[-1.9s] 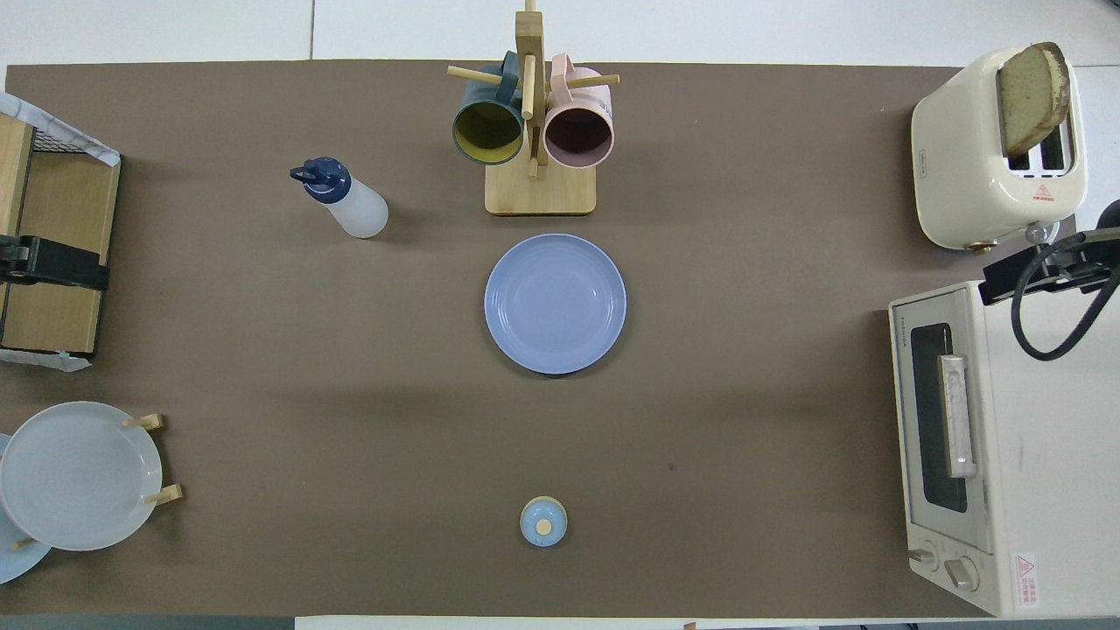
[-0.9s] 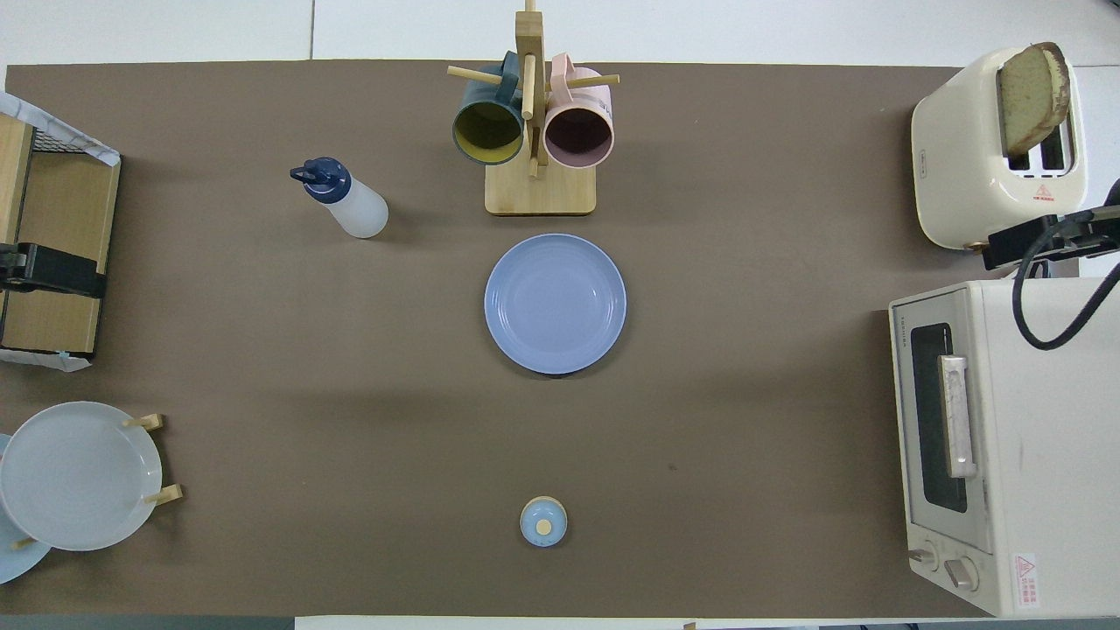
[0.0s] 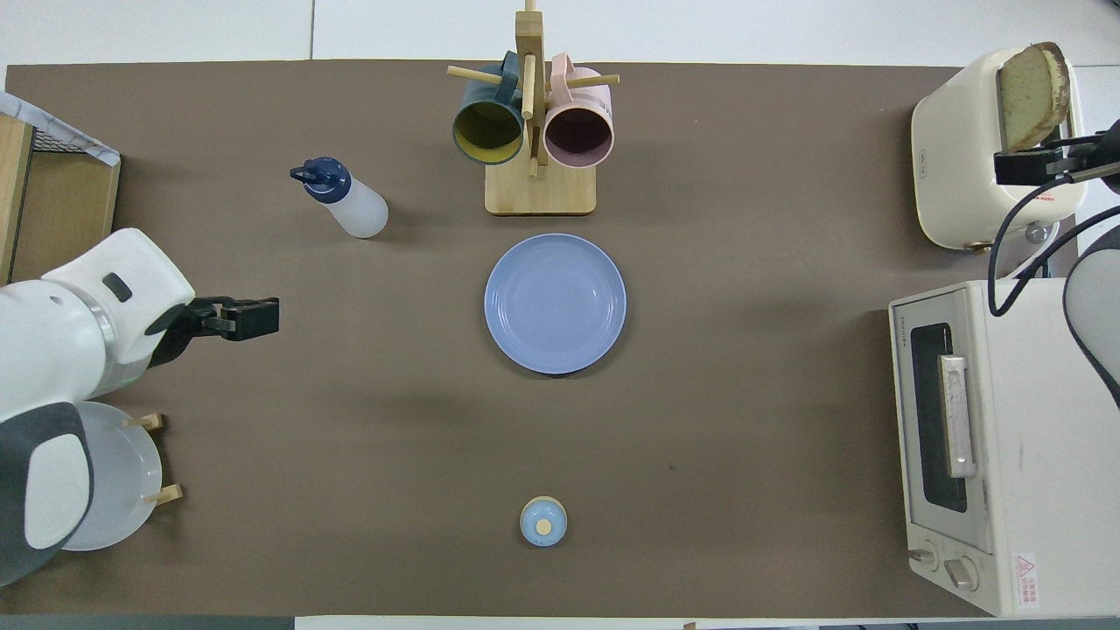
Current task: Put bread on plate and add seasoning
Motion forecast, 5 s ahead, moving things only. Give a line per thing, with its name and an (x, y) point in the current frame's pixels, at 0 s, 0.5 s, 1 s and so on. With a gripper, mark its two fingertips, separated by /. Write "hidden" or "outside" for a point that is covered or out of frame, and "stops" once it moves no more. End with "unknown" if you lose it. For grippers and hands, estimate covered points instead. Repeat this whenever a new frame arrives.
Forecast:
slice of bread: (1031, 103) (1031, 103) (1031, 103) (1032, 103) (1038, 100) (1035, 94) (922, 137) (744, 230) (560, 303) (532, 322) (522, 317)
robot's left gripper: (268, 303)/(188, 296) (361, 321)/(288, 313) (384, 313)/(317, 307) (404, 290)/(344, 287) (395, 266)/(336, 266) (382, 227)/(322, 229) (386, 218)/(325, 219) (374, 206)/(312, 208) (393, 200)/(331, 203) stops
robot's right gripper: (1099, 136)/(1003, 157) outside/(1041, 120) (1096, 87)/(1015, 97) (1080, 93)/(1027, 100) (1063, 98)/(1052, 101) (1084, 61)/(1074, 65) (942, 125)/(933, 129) (764, 226)/(756, 227) (571, 301)/(564, 301) (542, 325)/(536, 325) (533, 319)/(526, 320)

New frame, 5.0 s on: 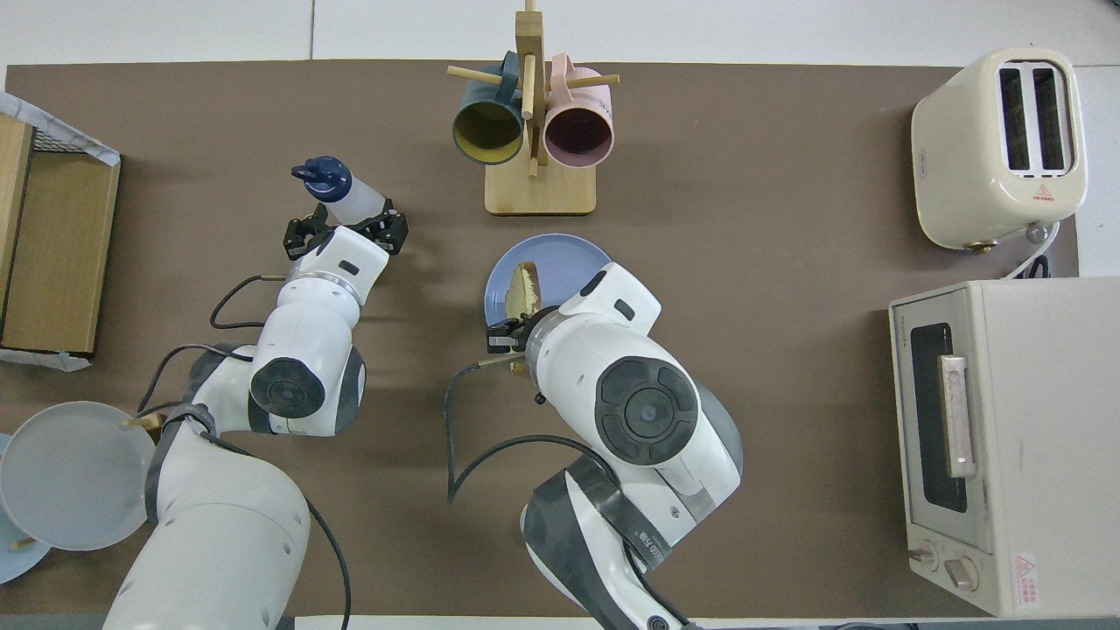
slice of bread: (521, 317) (537, 306) (560, 303) (579, 306) (583, 306) (590, 308) stops
seasoning bottle with blue cap: (345, 200) (345, 200) (345, 200) (346, 196) (328, 182) (309, 150) (305, 122) (300, 114) (281, 139) (264, 196) (290, 280)
robot's left gripper: (386, 201)/(326, 205) (384, 191)/(323, 197) (384, 191)/(323, 197) (372, 188)/(337, 192) (348, 174)/(317, 177) (340, 149)/(308, 153) (331, 128)/(297, 130) (319, 122)/(283, 121) (300, 143)/(264, 128) (271, 230)/(243, 201) (291, 314)/(275, 278)
robot's right gripper: (533, 320)/(526, 320) (548, 312)/(542, 313) (585, 307)/(580, 308) (613, 312)/(608, 312) (630, 312)/(603, 314) (648, 315)/(585, 320) (656, 313)/(586, 318) (633, 297)/(557, 291) (595, 282)/(511, 253) (558, 264)/(480, 203) (466, 257)/(393, 189)

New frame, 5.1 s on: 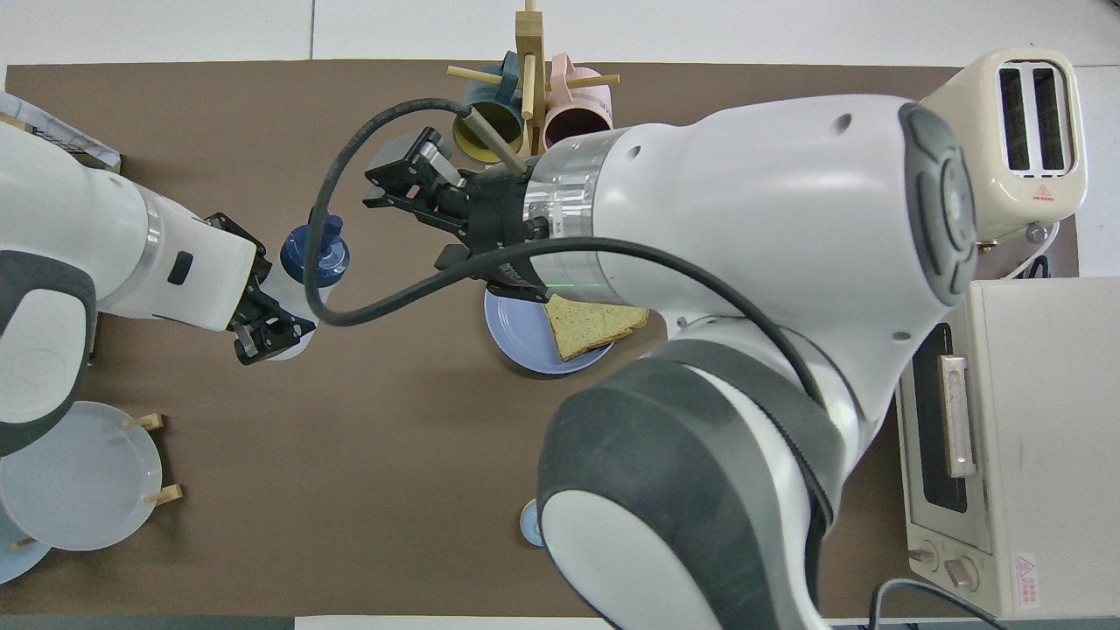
seasoning bottle with blue cap: (299, 289) (331, 315) (320, 324) stops
robot's left gripper: (300, 322)/(285, 285) (328, 351)/(321, 311) (316, 355)/(311, 314) (319, 359)/(315, 318) stops
robot's right gripper: (446, 257)/(378, 197) (417, 281)/(358, 249) (405, 276)/(365, 257) (391, 291)/(349, 274) (385, 287)/(356, 276) (380, 285)/(362, 278) (376, 281)/(365, 276) (373, 270)/(368, 267) (395, 227)/(391, 223) (467, 235)/(420, 207) (766, 228)/(683, 222)

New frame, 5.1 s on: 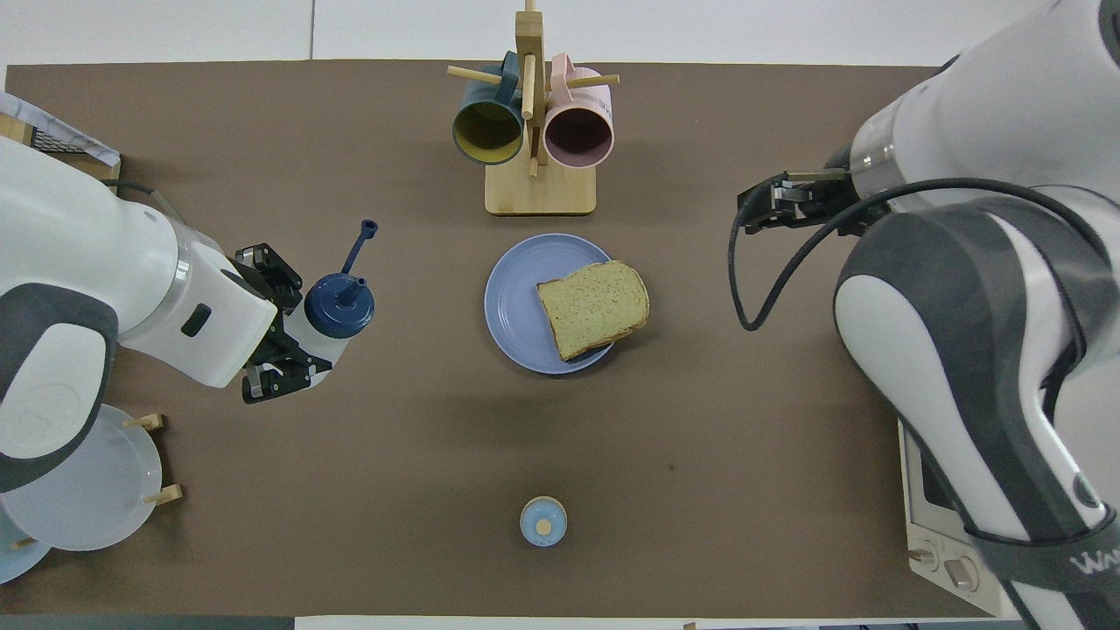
seasoning bottle with blue cap: (320, 329) (313, 317) (371, 317) (438, 315) (460, 312) (473, 319) (469, 320) (467, 315) (469, 313) stops
robot's left gripper: (320, 362)/(316, 321) (318, 339)/(312, 298) (356, 342)/(348, 300) (412, 339)/(405, 299) (434, 335)/(428, 297) (441, 337)/(437, 300) (434, 335)/(434, 298) (423, 326)/(426, 289) (427, 326)/(432, 288) (435, 325)/(440, 289) (437, 320)/(443, 285)
robot's right gripper: (837, 225)/(752, 224) (1012, 252)/(916, 256) (1061, 272)/(965, 277) (1085, 306)/(989, 312) (1101, 296)/(1003, 303) (1090, 294)/(992, 302) (1091, 292)/(994, 300) (1097, 290)/(999, 298) (1086, 291)/(989, 299) stops

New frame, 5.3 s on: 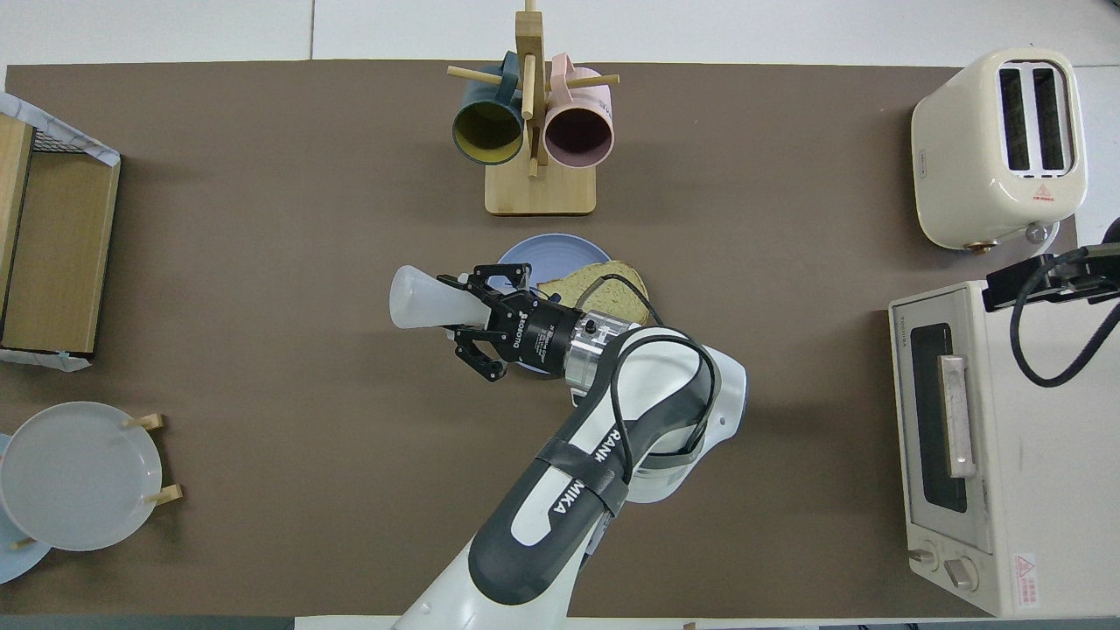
seasoning bottle with blue cap: (471, 306) (432, 271) (441, 278) (455, 291) (453, 288) (423, 255) (469, 290) (461, 289) (399, 248) (369, 241) (310, 223)
robot's left gripper: (431, 314)/(438, 279) (393, 275)/(401, 239) (397, 282)/(405, 246) (467, 338)/(479, 303) (412, 287)/(421, 251) (379, 255)/(386, 219) (460, 314)/(472, 280) (423, 292)/(432, 257) (354, 255)/(358, 219) (328, 253)/(325, 214) (277, 239)/(263, 198)

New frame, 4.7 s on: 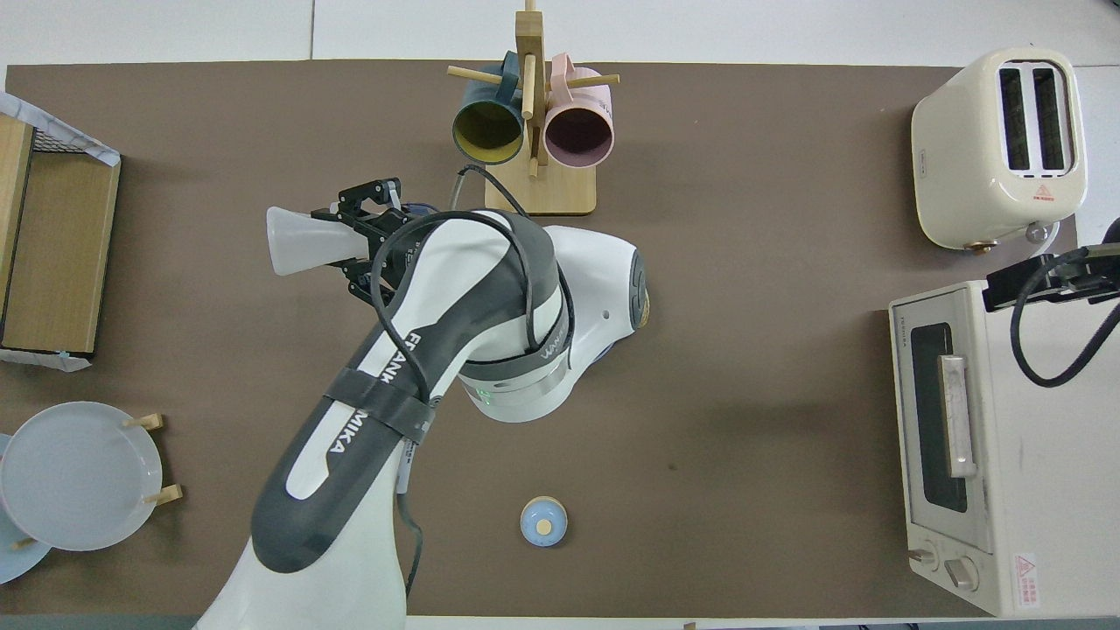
seasoning bottle with blue cap: (357, 240) (276, 212) (230, 180) (208, 151) (212, 139) (223, 146) (248, 163) (286, 183) (312, 203) (324, 212) (324, 212)
robot's left gripper: (321, 254)/(316, 215) (256, 238)/(236, 197) (224, 214)/(191, 176) (217, 178)/(178, 150) (247, 159)/(206, 146) (255, 152)/(216, 150) (284, 159)/(249, 161) (313, 177)/(280, 178) (337, 199)/(306, 199) (347, 209)/(316, 209) (349, 210)/(315, 209)
robot's right gripper: (1088, 291)/(991, 299) (1088, 291)/(991, 299) (1087, 292)/(991, 300) (1086, 329)/(991, 337) (1086, 329)/(991, 337) (1086, 329)/(991, 337) (1086, 329)/(991, 337) (1082, 299)/(986, 307) stops

